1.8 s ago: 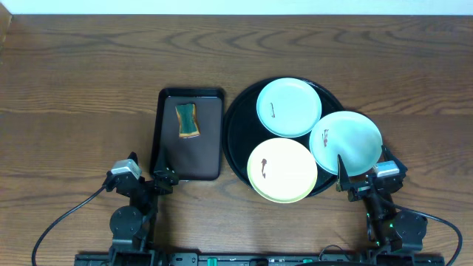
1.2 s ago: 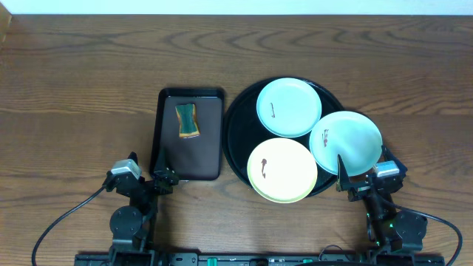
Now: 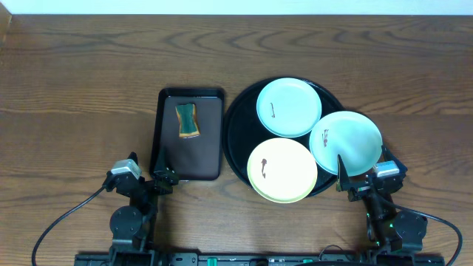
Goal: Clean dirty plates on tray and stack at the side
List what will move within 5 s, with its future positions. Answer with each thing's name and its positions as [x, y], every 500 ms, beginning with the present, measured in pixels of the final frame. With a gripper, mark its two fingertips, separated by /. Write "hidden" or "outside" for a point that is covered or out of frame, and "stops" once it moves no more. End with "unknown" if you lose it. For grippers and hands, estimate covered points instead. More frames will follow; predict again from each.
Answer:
robot's left gripper: [134, 155]/[162, 148] [127, 153]/[156, 145] [107, 140]/[143, 128] [115, 109]/[152, 100] [146, 117]/[173, 113] [149, 118]/[175, 115] [150, 118]/[174, 115] [150, 118]/[174, 114] [157, 116]/[180, 112] [173, 123]/[194, 120] [179, 131]/[197, 128]
robot's right gripper: [339, 155]/[380, 147] [340, 157]/[381, 149] [356, 122]/[402, 115] [355, 74]/[385, 73] [326, 91]/[338, 91] [321, 102]/[328, 101] [320, 107]/[325, 107] stops

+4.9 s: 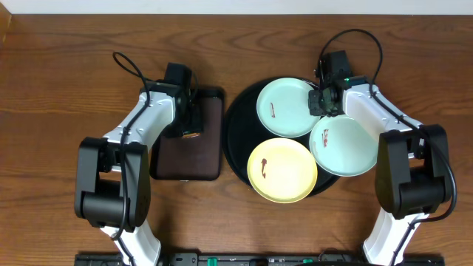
robot's left gripper: [180, 131]/[197, 128] [186, 127]/[191, 127] [184, 117]/[188, 116] [177, 109]/[197, 105] [178, 115]/[195, 111] [178, 114]/[192, 111] stops

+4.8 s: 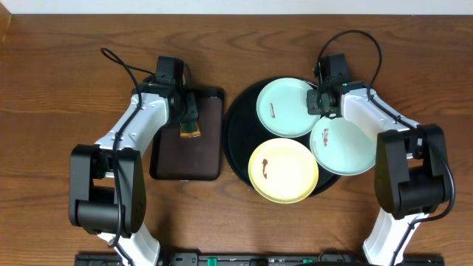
green and yellow sponge: [189, 120] [189, 120] [189, 120] [189, 120] [189, 119] hidden hidden [170, 74] [177, 77] [176, 79] [195, 81]
robot's left gripper: [179, 115]/[191, 112] [179, 115]/[192, 112] [177, 119]/[195, 115] [178, 121]/[195, 118] [188, 120]/[190, 120] [182, 96]/[184, 96] [168, 85]/[170, 85] [166, 81]/[168, 81] [165, 79]/[167, 79] [175, 88]/[177, 88] [164, 82]/[165, 82]

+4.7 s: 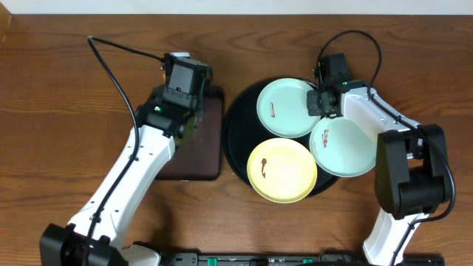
green and yellow sponge: [176, 80] [208, 82] [241, 84] [273, 86] [273, 97] [273, 106] [277, 111] [278, 99] [252, 87] [193, 113] [187, 124]
robot's left gripper: [174, 91]/[175, 91] [166, 86]/[168, 86] [204, 74]/[205, 74] [271, 83]/[272, 83] [268, 95]/[269, 95] [270, 101]/[272, 102] [271, 107]/[273, 108] [289, 110]/[290, 110] [236, 71]/[238, 70] [187, 112]/[189, 112] [177, 121]/[196, 119]

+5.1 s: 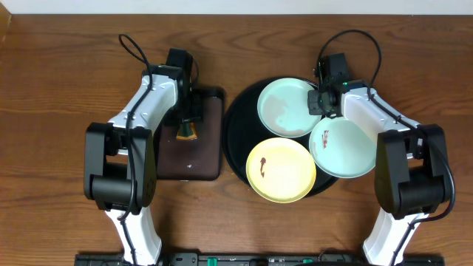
light blue plate: [290, 107] [290, 107] [286, 102] [279, 94] [272, 86] [285, 83] [288, 83] [310, 92] [361, 104] [412, 116] [412, 117]
robot's right gripper: [319, 104]/[322, 104] [320, 104]/[320, 104] [322, 94]/[322, 94] [322, 66]/[322, 66] [289, 71]/[289, 71] [302, 68]/[302, 68] [302, 76]/[302, 76] [361, 74]/[361, 74] outside [444, 129]/[448, 133] [429, 86]/[446, 94]

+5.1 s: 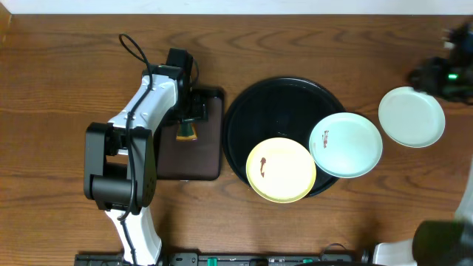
yellow plate: [281, 170] [281, 170] [281, 170] [279, 171] [274, 158] [272, 131] [274, 119] stops
robot's right gripper: [405, 78]/[423, 83] [309, 144]/[319, 144] [307, 175]/[316, 176] [307, 182]/[314, 184] [308, 181]/[308, 181] [308, 127]/[308, 127] [298, 124]/[307, 126] [304, 103]/[320, 103] [299, 116]/[306, 115] stops

